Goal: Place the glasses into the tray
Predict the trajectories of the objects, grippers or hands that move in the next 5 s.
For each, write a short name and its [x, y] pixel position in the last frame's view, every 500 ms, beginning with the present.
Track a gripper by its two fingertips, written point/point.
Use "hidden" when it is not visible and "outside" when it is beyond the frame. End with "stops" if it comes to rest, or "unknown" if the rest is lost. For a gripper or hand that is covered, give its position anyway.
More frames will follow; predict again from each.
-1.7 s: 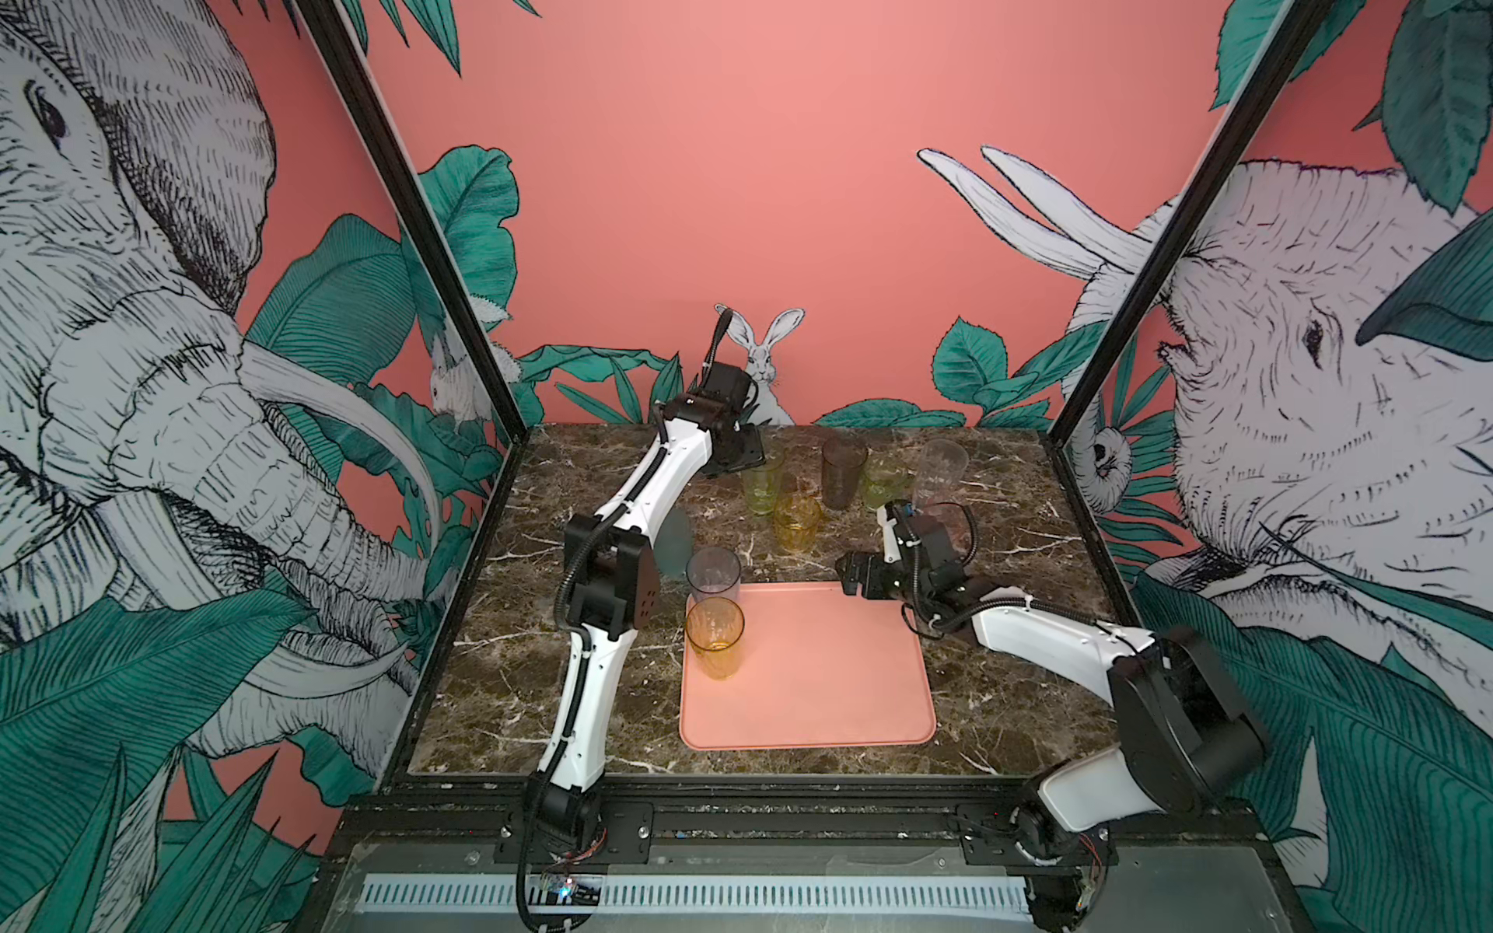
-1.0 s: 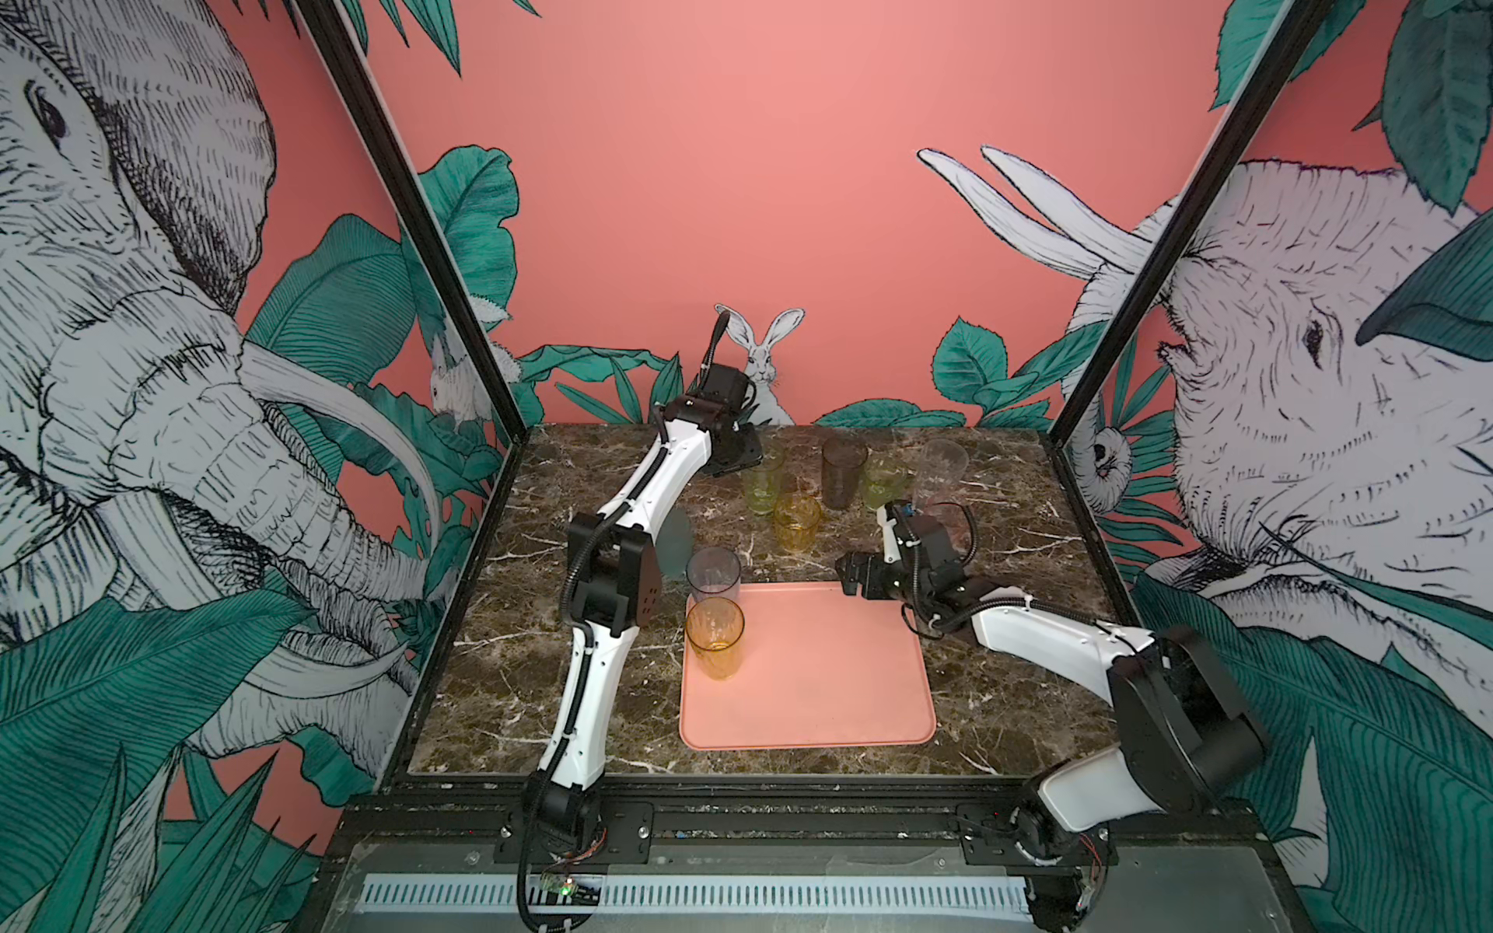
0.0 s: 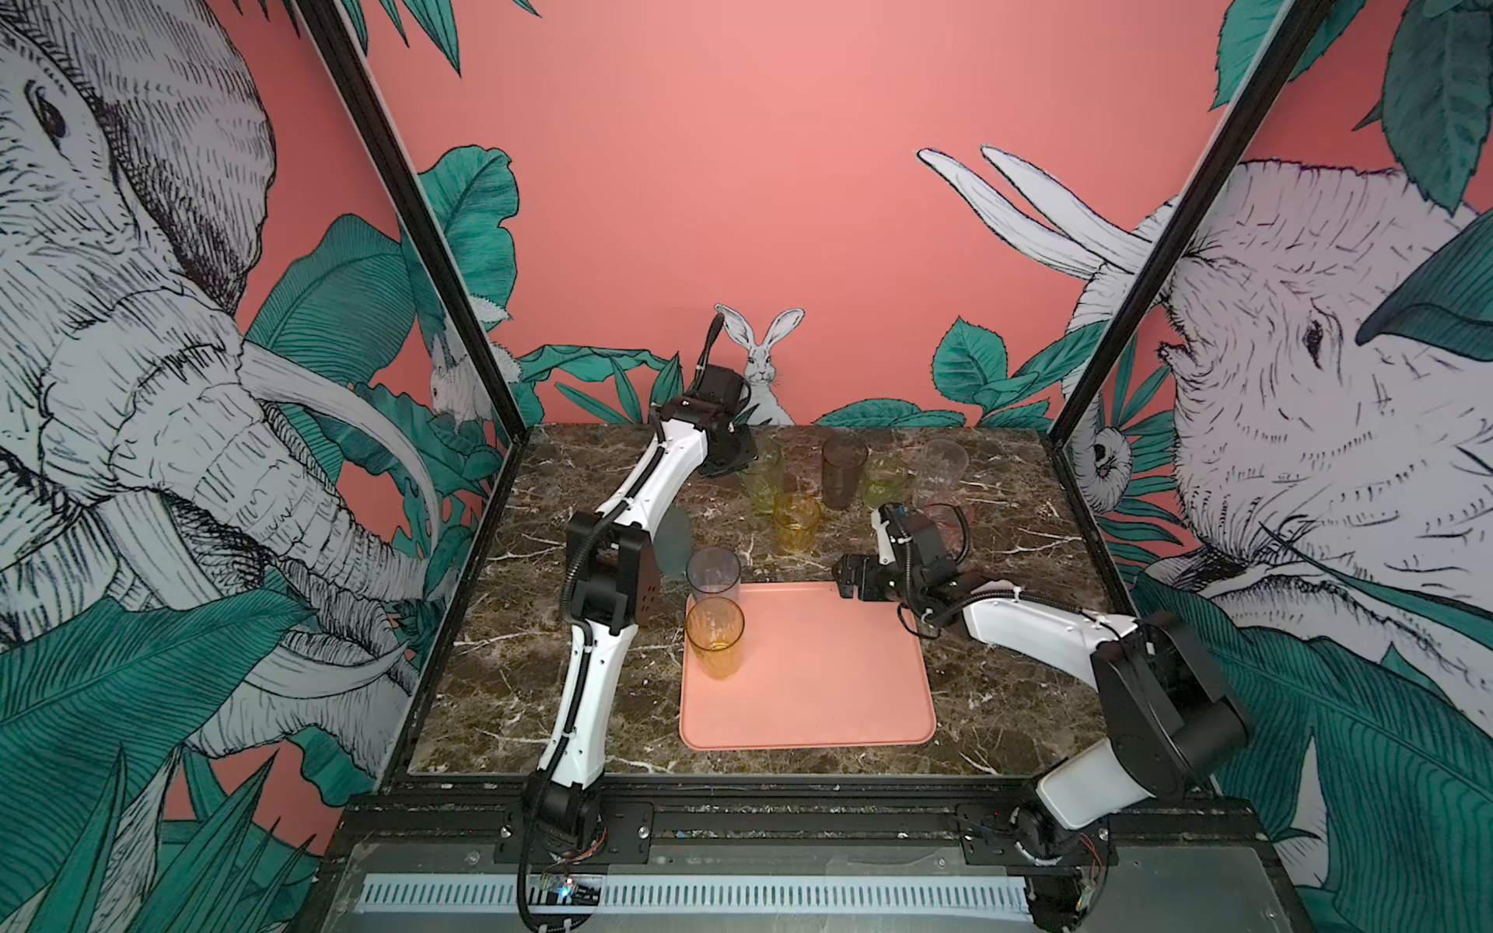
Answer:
tall yellow-green glass: [765, 483] [761, 478] [751, 466] [741, 460] [758, 500] [775, 545] [774, 599] [764, 635] [761, 646] [748, 676] [735, 694]
robot's left gripper: [738, 462]/[744, 460] [734, 466]/[737, 465] [721, 455]/[725, 454] [710, 456]/[713, 455] [726, 492]/[731, 492] [740, 532]/[745, 532] [745, 588]/[750, 589] [724, 628]/[729, 628] [728, 638]/[733, 638] [719, 665]/[723, 666] [698, 693]/[703, 693]

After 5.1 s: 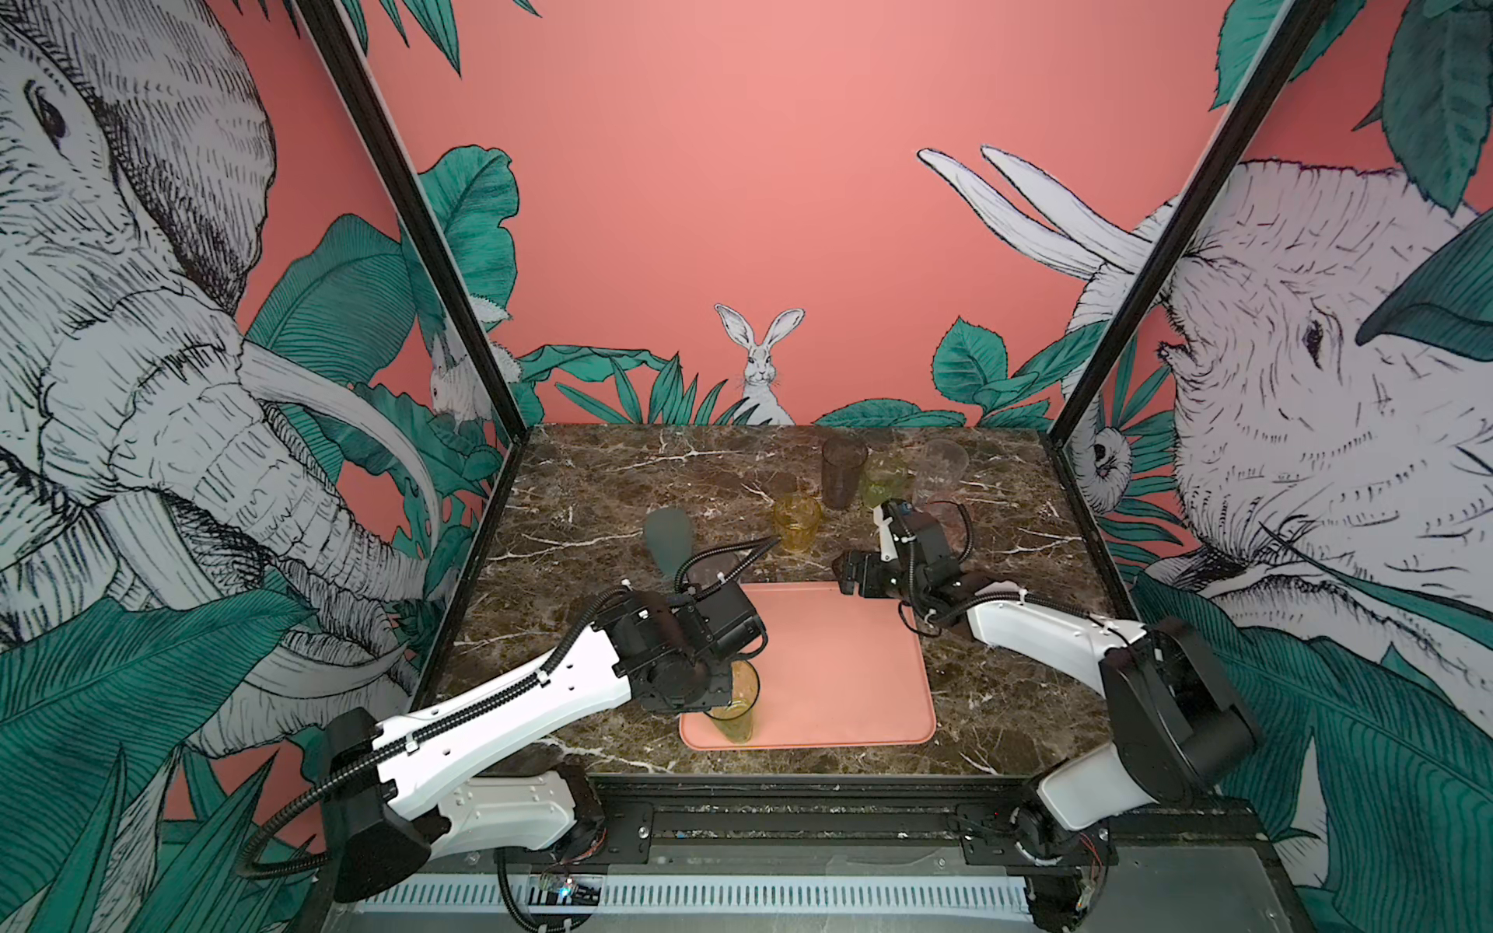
robot's left gripper: [698, 693]/[702, 693] [695, 691]/[700, 690] [689, 694]/[693, 694] [688, 697]/[692, 696] [684, 698]/[693, 698] [672, 683]/[703, 681] [644, 620]/[694, 617] [607, 587]/[681, 592] [581, 595]/[655, 602] [553, 600]/[630, 604] [543, 604]/[620, 607]
robot's right gripper: [832, 564]/[873, 567] [832, 564]/[873, 567] [832, 564]/[873, 567] [832, 564]/[873, 567] [832, 564]/[873, 567] [832, 564]/[874, 567] [841, 556]/[884, 558] [851, 500]/[899, 504] [856, 442]/[909, 447] [858, 414]/[907, 422] [847, 416]/[891, 425]

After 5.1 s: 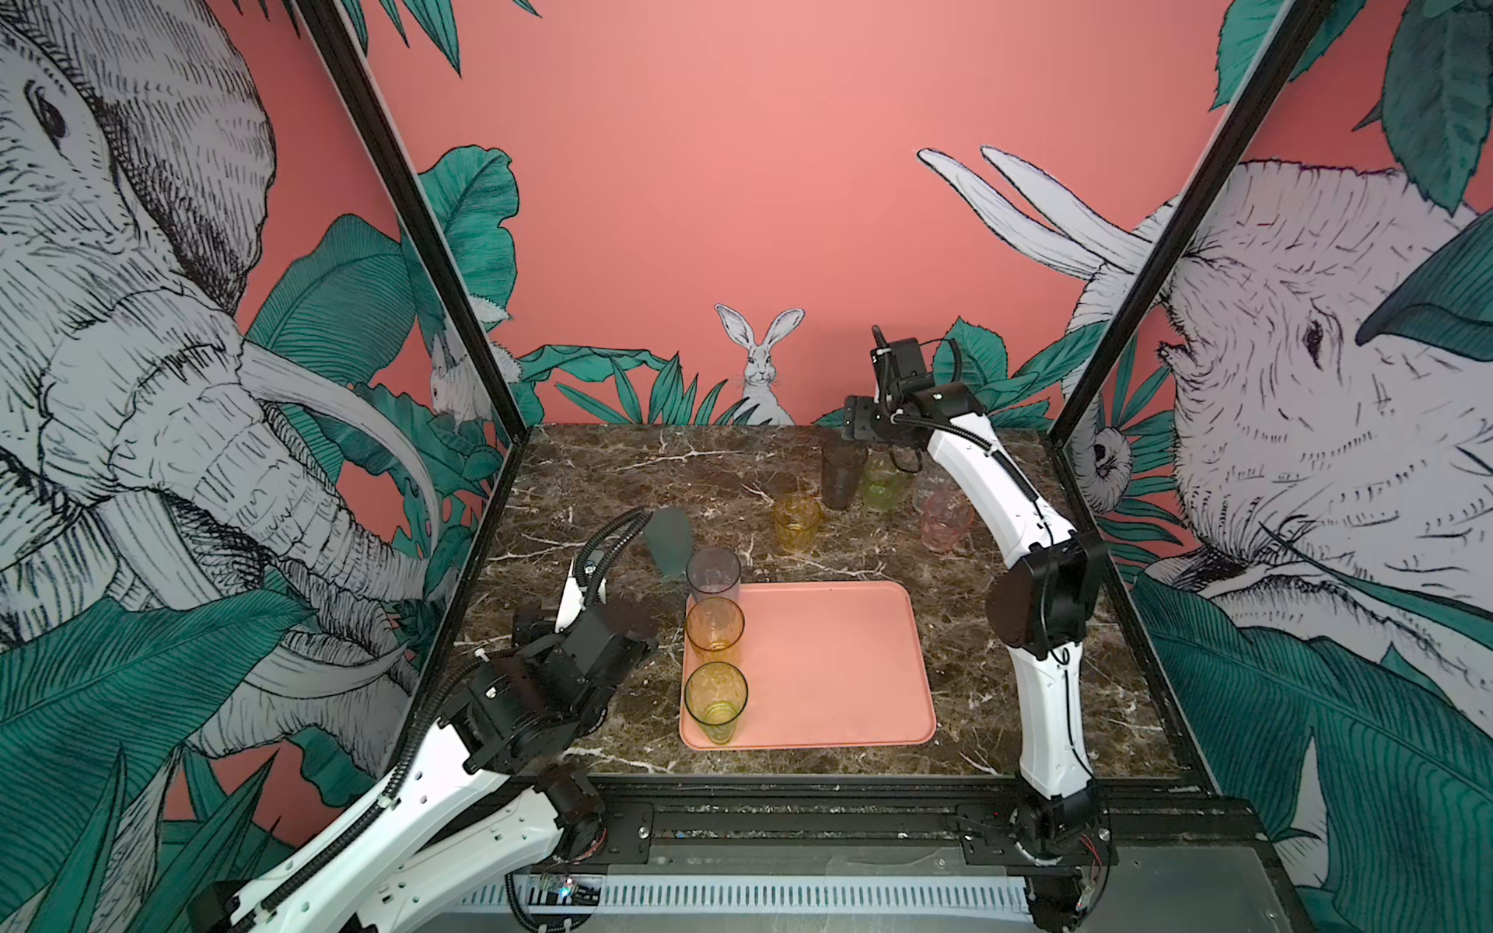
dark smoky glass: [842, 473] [842, 473] [842, 473] [842, 473] [842, 473] [841, 472] [843, 462] [855, 437] [866, 436] [860, 483] [849, 520]
robot's right gripper: [846, 417]/[888, 425] [844, 432]/[880, 438] [847, 438]/[875, 443] [850, 444]/[869, 448] [853, 449]/[865, 451] [859, 449]/[860, 449] [861, 440]/[862, 441] [880, 411]/[881, 412] [894, 410]/[895, 410] [886, 462]/[888, 462] [869, 504]/[870, 504]

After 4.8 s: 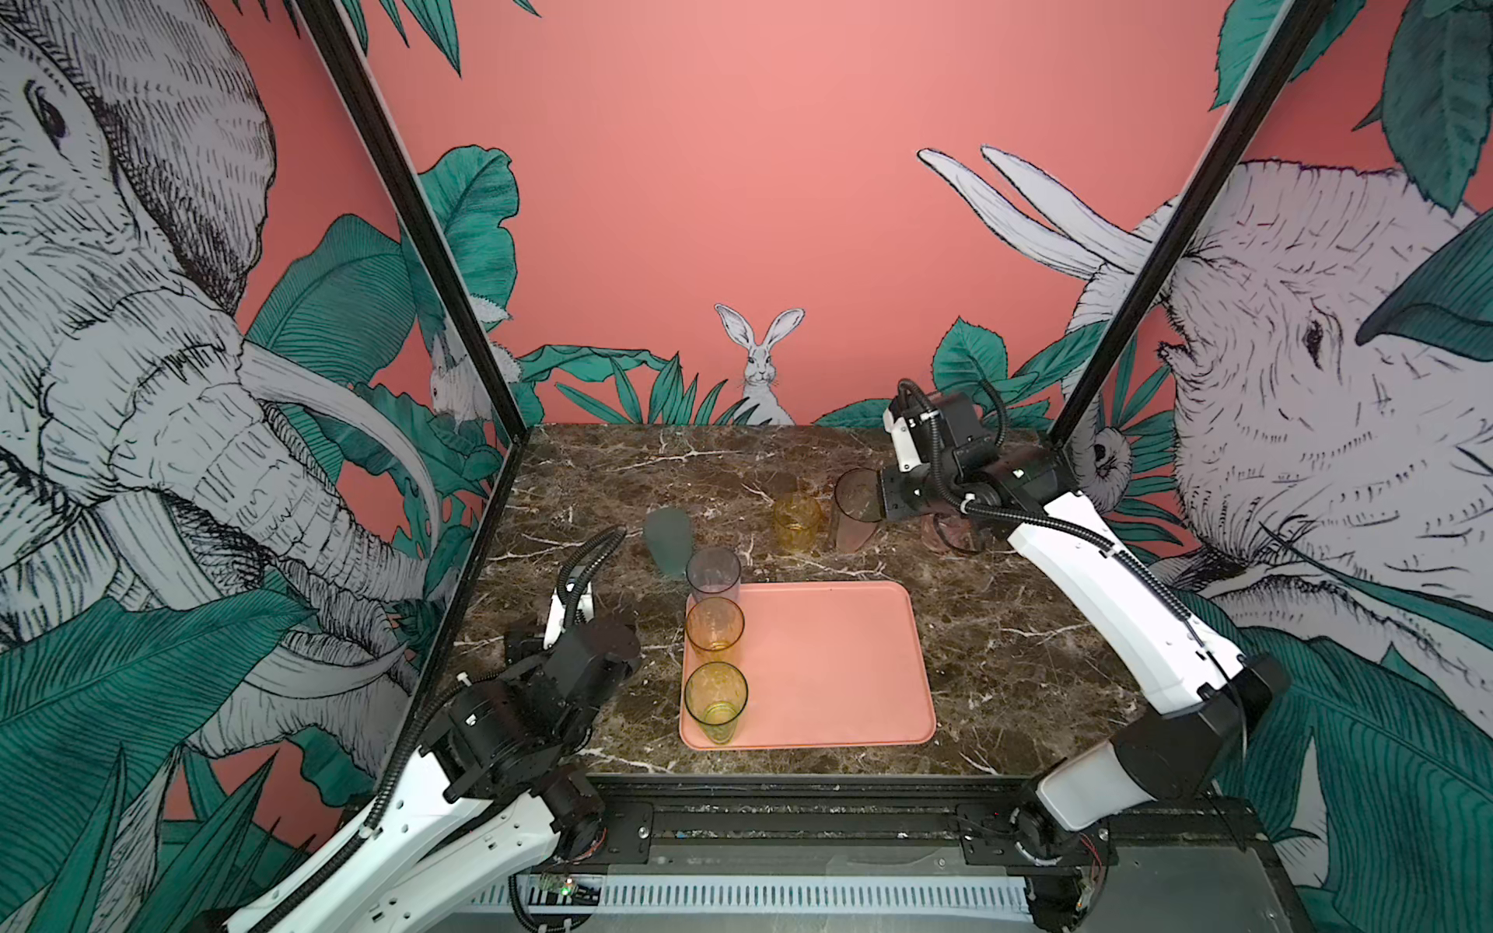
dark smoky glass: [856, 511] [839, 533] [821, 556] [805, 576] stops
robot's right gripper: [880, 488]/[881, 488] [852, 529]/[853, 529] [833, 547]/[834, 546] [824, 552]/[825, 551] [822, 555]/[823, 555] [821, 557]/[822, 557] [820, 558]/[821, 557] [812, 560]/[829, 556] [803, 535]/[827, 530] [764, 508]/[792, 500] [703, 508]/[738, 497]

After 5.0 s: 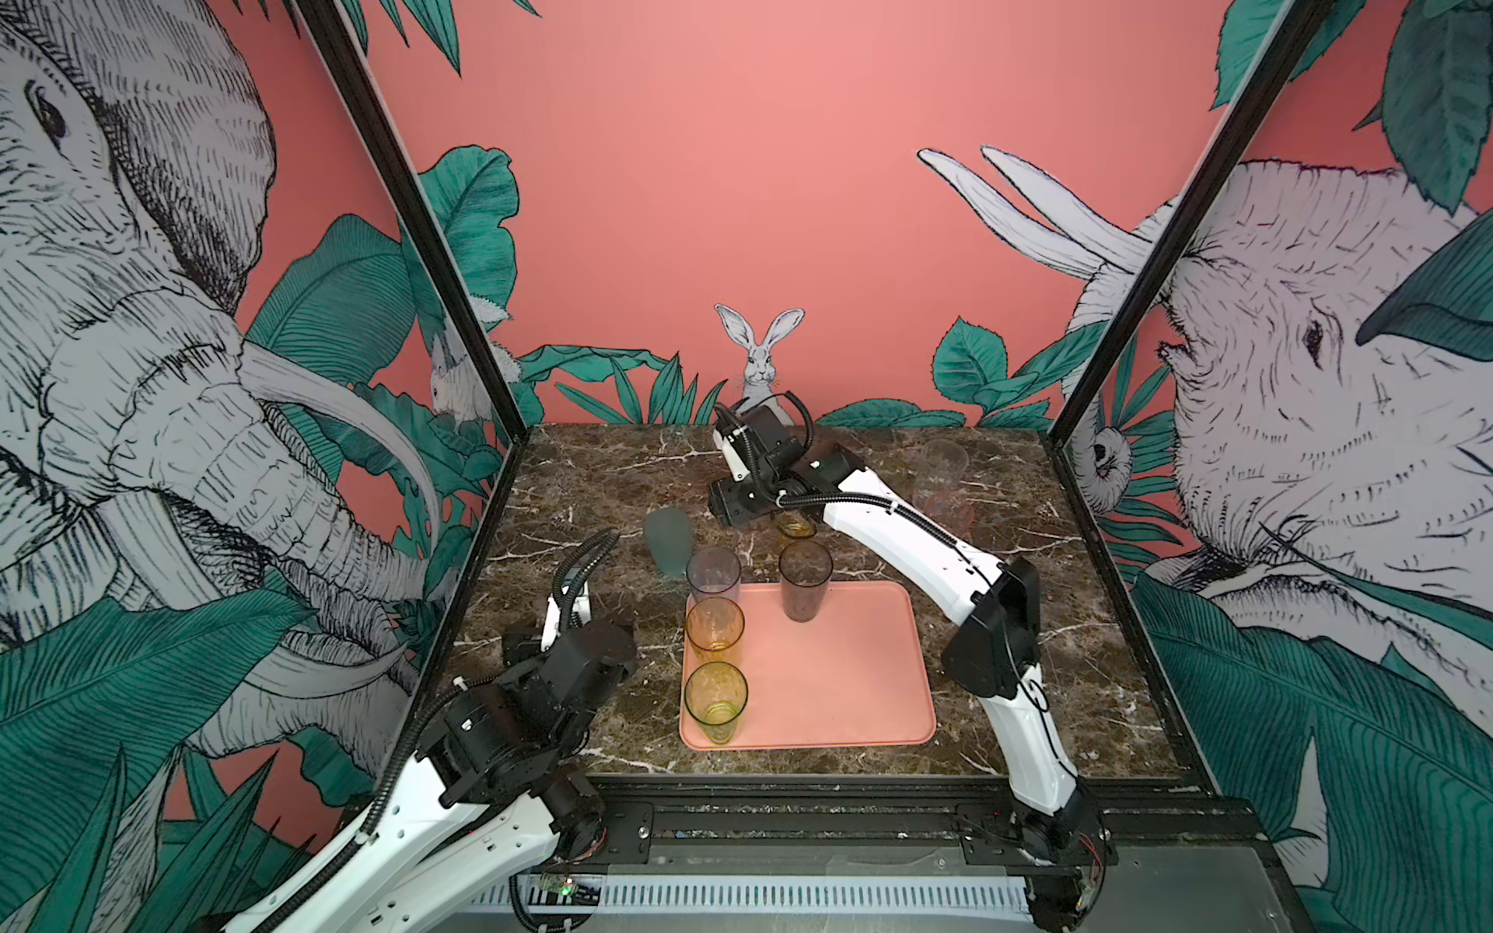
frosted teal glass: [669, 543] [669, 543] [669, 543] [669, 543] [669, 543] [672, 543] [674, 543] [672, 541] [671, 529] [670, 516] [683, 483]
robot's right gripper: [706, 507]/[741, 497] [684, 518]/[726, 507] [675, 518]/[716, 511] [672, 519]/[709, 515] [673, 519]/[704, 516] [681, 521]/[697, 519] [685, 521]/[693, 520] [688, 520]/[689, 520] [688, 519]/[688, 519] [688, 500]/[688, 500] [704, 464]/[705, 464]

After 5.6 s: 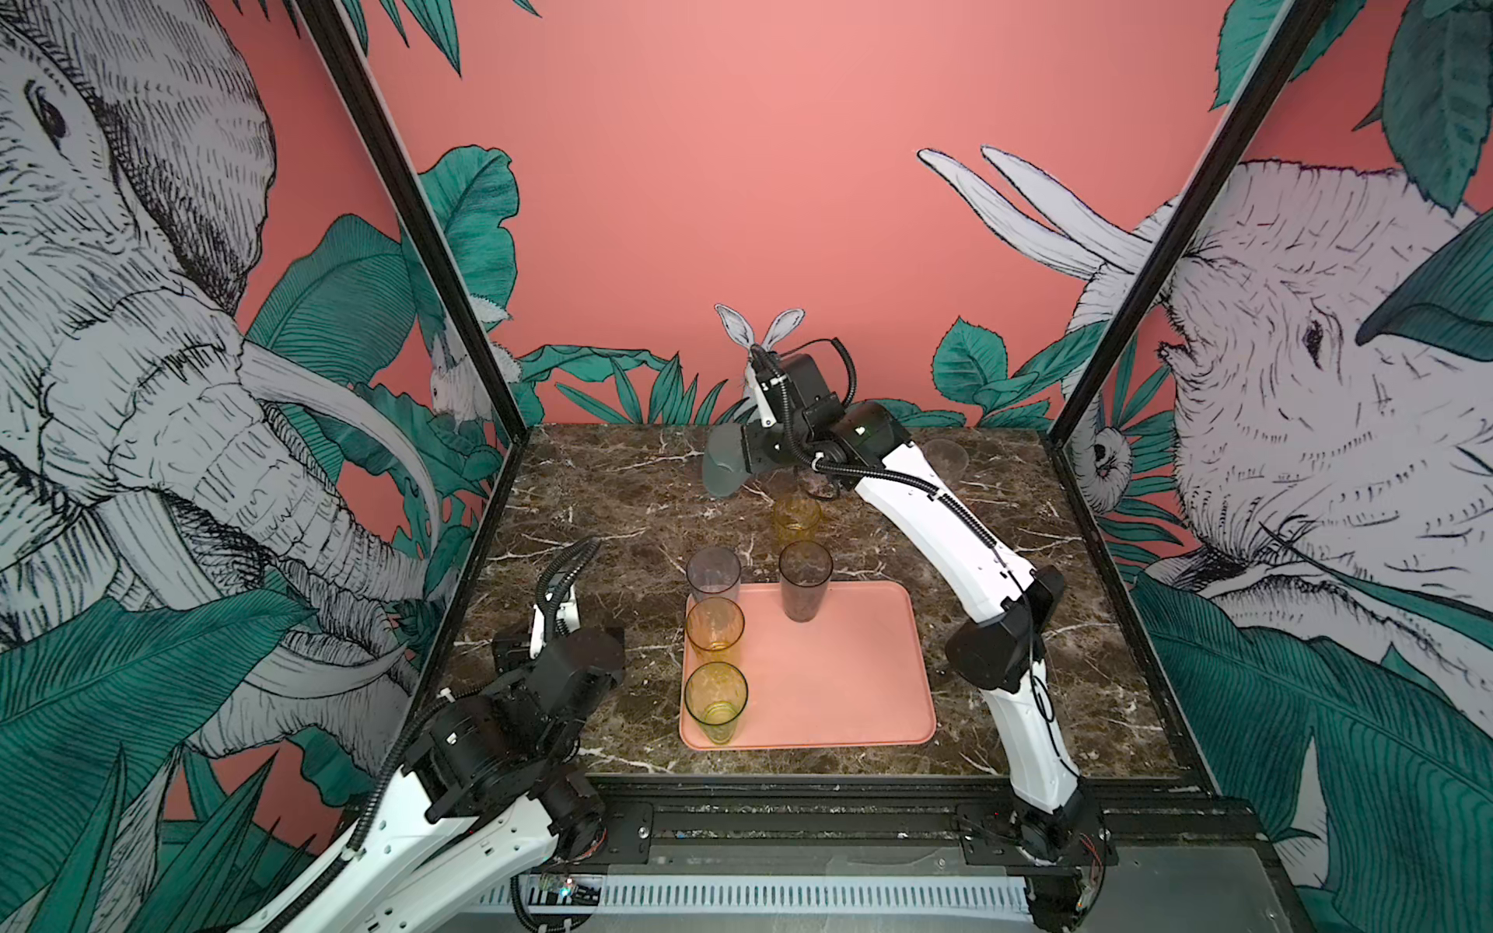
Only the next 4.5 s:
frosted teal glass: [725, 460] [798, 448] [842, 472] [874, 497] [896, 522] [883, 580] [866, 612] [845, 625] [827, 633] [819, 637]
robot's left gripper: [532, 621]/[607, 617] [538, 616]/[613, 611] [559, 606]/[632, 604] [571, 600]/[643, 598] stops
robot's right gripper: [750, 441]/[751, 441] [823, 431]/[824, 431] [868, 454]/[868, 454] [906, 482]/[907, 482] [924, 508]/[924, 508] [908, 563]/[908, 563] [886, 595]/[887, 595] [863, 606]/[864, 606] [845, 614]/[846, 614] [836, 621]/[836, 621]

